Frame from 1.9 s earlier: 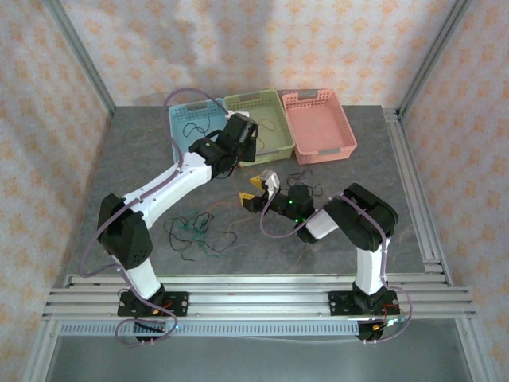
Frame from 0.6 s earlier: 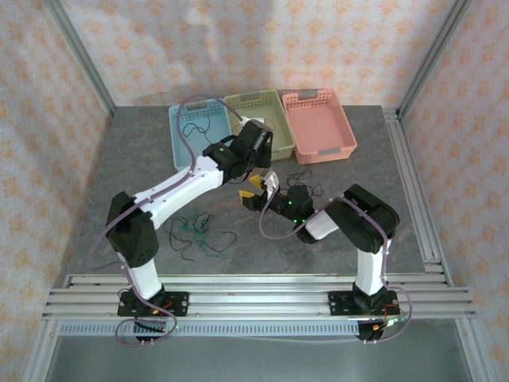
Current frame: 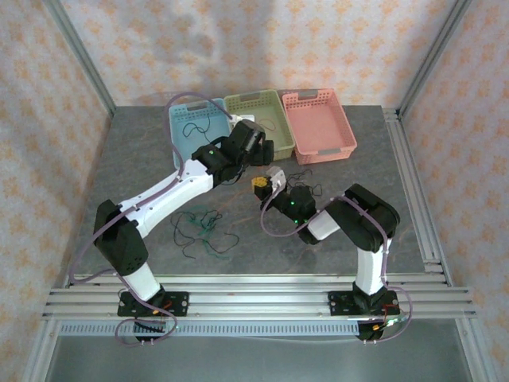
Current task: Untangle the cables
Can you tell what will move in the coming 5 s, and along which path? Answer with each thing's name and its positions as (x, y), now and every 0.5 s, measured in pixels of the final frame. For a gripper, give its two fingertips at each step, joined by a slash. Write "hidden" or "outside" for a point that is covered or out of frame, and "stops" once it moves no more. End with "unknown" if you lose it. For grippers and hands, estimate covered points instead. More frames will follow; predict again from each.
red cable: (241, 192) (250, 196) (250, 195) (251, 195) (251, 195) (251, 195) (251, 195) (251, 195) (251, 195) (251, 195) (268, 190)
black cable: (204, 232) (216, 222) (219, 222) (221, 222) (222, 222) (222, 222) (222, 222) (222, 222) (222, 222) (222, 222) (217, 219)
green cable: (207, 235) (220, 224) (222, 224) (224, 224) (225, 224) (225, 224) (225, 224) (225, 224) (225, 224) (222, 226) (211, 219)
green cable: (198, 219) (212, 208) (216, 209) (220, 210) (221, 210) (222, 211) (223, 212) (223, 212) (224, 212) (220, 213) (207, 207)
robot's left gripper: (237, 146)/(266, 146) (211, 176)/(236, 176) (211, 192)/(227, 191) (221, 193)/(225, 192) (213, 189)/(222, 188) (218, 198)/(237, 196) (224, 197)/(234, 196) (223, 197)/(234, 196) (229, 198)/(235, 198) (228, 199)/(228, 199) (202, 187)/(202, 187)
robot's right gripper: (253, 180)/(254, 180) (269, 171)/(269, 171) (271, 171)/(271, 171) (271, 171)/(271, 171) (271, 171)/(271, 171) (271, 171)/(271, 171) (271, 171)/(271, 171) (271, 171)/(271, 171) (271, 171)/(271, 171) (271, 171)/(271, 171) (281, 168)/(281, 168)

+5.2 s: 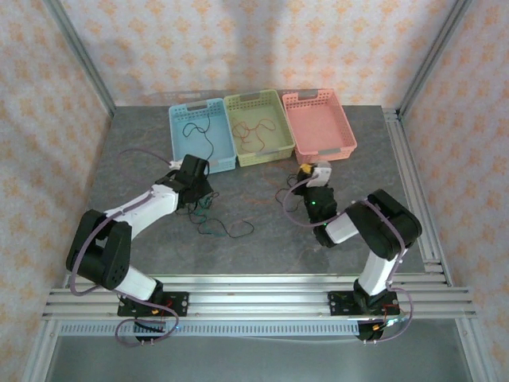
red cable: (274, 188) (271, 157) (267, 126) (241, 43) hidden hidden hidden (256, 130) (258, 134) stops
robot's right gripper: (304, 165)/(304, 165) (303, 163)/(303, 163) (263, 108)/(263, 108) (244, 39)/(245, 39) (250, 0)/(250, 0) (250, 15)/(250, 15) (258, 96)/(258, 96) (259, 103)/(268, 102) (284, 134)/(294, 134) (312, 169)/(325, 172) (316, 175)/(331, 181)

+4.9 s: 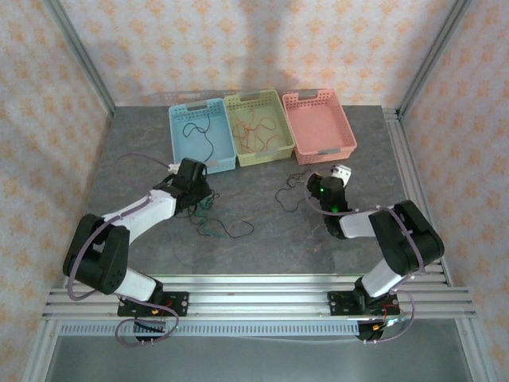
black cable: (301, 189) (299, 189) (296, 187) (286, 176) (246, 142) (213, 119) (214, 142) stops
black cable: (216, 217) (214, 218) (212, 218) (210, 217) (210, 217) (210, 217) (210, 217) (212, 217) (221, 215) (233, 213) (235, 209)
green cable: (206, 216) (202, 217) (199, 218) (196, 218) (196, 218) (196, 218) (197, 218) (199, 218) (208, 217) (221, 210) (226, 203)
green cable: (202, 205) (197, 207) (193, 208) (191, 208) (191, 208) (191, 208) (191, 208) (195, 207) (210, 204) (223, 200) (229, 194)
robot's left gripper: (200, 189)/(200, 189) (192, 189)/(192, 189) (183, 191)/(183, 191) (182, 190)/(182, 190) (181, 190)/(181, 190) (181, 191)/(181, 191) (181, 192)/(181, 192) (185, 190)/(185, 190) (217, 182)/(217, 182) (227, 178)/(227, 178) (220, 174)/(220, 174)
robot's right gripper: (317, 174)/(332, 180) (313, 179)/(321, 181) (314, 181)/(314, 181) (303, 139)/(303, 139) (248, 34)/(248, 34) (217, 73)/(217, 73) (210, 119)/(214, 120) (230, 118)/(237, 115) (235, 198)/(242, 191) (225, 200)/(231, 190) (229, 191)/(229, 191)

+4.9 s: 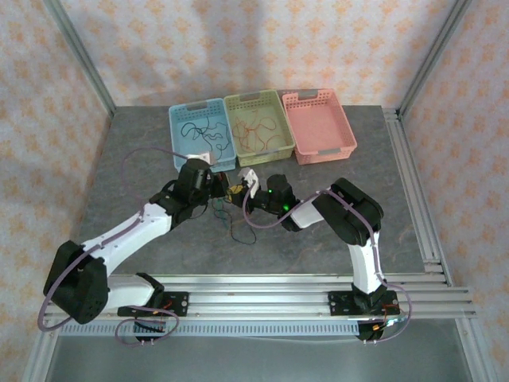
black cable: (234, 213) (240, 191) (231, 193) stops
green cable: (223, 209) (240, 179) (243, 181) (240, 185) stops
green cable: (225, 200) (243, 169) (250, 169) stops
robot's left gripper: (225, 178)/(225, 178) (167, 165)/(167, 165) (177, 169)/(181, 168) (215, 176)/(225, 174) (221, 176)/(234, 174) (227, 174)/(237, 171) (229, 170)/(239, 167) (227, 173)/(237, 169) (232, 170)/(239, 166) (235, 168)/(239, 166) (236, 168)/(236, 168)
robot's right gripper: (227, 193)/(227, 193) (252, 172)/(252, 172) (254, 169)/(254, 169) (253, 171)/(253, 171) (251, 175)/(251, 175) (250, 173)/(250, 173) stops

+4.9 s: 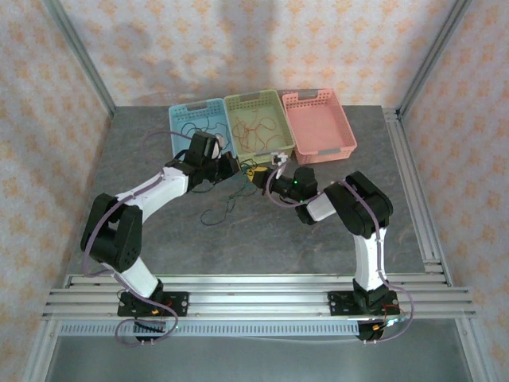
black cable: (231, 193) (233, 187) (240, 184) (237, 183) (233, 183) (233, 183) (233, 183) (227, 179) (223, 174) (230, 173) (242, 172)
green cable: (239, 186) (245, 176) (253, 175) (252, 178) (250, 179) (250, 179) (250, 179) (243, 172) (232, 166) (224, 166) (218, 169)
green cable: (247, 171) (254, 166) (264, 166) (261, 166) (258, 166) (258, 166) (258, 166) (254, 166) (250, 166) (254, 166) (261, 166)
robot's left gripper: (238, 168)/(238, 167) (208, 155)/(208, 155) (170, 151)/(170, 151) (226, 183)/(238, 179) (235, 176)/(246, 171) (235, 170)/(247, 165) (244, 168)/(250, 166) (243, 166)/(243, 166) (206, 159)/(206, 159) (178, 160)/(178, 160) (160, 168)/(160, 168)
robot's right gripper: (249, 171)/(249, 171) (255, 168)/(255, 168) (271, 165)/(271, 165) (263, 167)/(263, 167) (259, 167)/(259, 167) (259, 166)/(259, 166) (259, 166)/(259, 166) (259, 166)/(259, 166) (256, 166)/(256, 166) (273, 159)/(273, 159) (284, 158)/(284, 158)

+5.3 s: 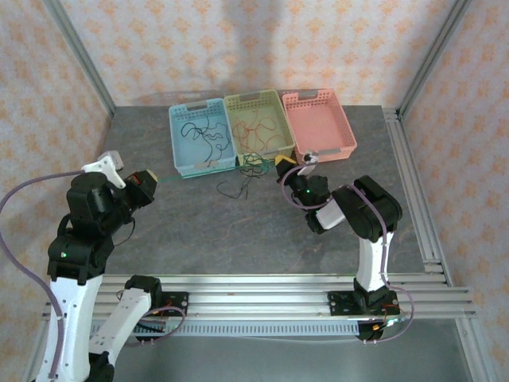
black cable: (247, 174) (252, 178) (257, 182) (269, 183) (283, 184) (282, 185) stops
green cable: (212, 172) (223, 183) (234, 195) (192, 186) (137, 171) (230, 114) (282, 88) (294, 103) (306, 119) (316, 132) (315, 133)
green cable: (259, 166) (267, 170) (275, 174) (287, 173) (301, 171) (298, 171) (295, 170) (293, 170) (291, 170) stops
robot's left gripper: (149, 173)/(149, 173) (188, 181)/(188, 181) (202, 204)/(202, 204) (137, 194)/(137, 194) (137, 191)/(137, 191) (198, 132)/(198, 132) (261, 88)/(261, 88) (294, 97)/(294, 97) (297, 131)/(298, 131) (299, 134)/(314, 133) (259, 120)/(278, 121)
robot's right gripper: (281, 156)/(281, 156) (269, 162)/(269, 162) (291, 161)/(291, 161) (325, 167)/(325, 167) (326, 166)/(326, 166) (322, 166)/(322, 166) (319, 165)/(320, 165) (316, 165)/(316, 165) (314, 164)/(314, 164) (312, 164)/(312, 164) (308, 162)/(308, 162)

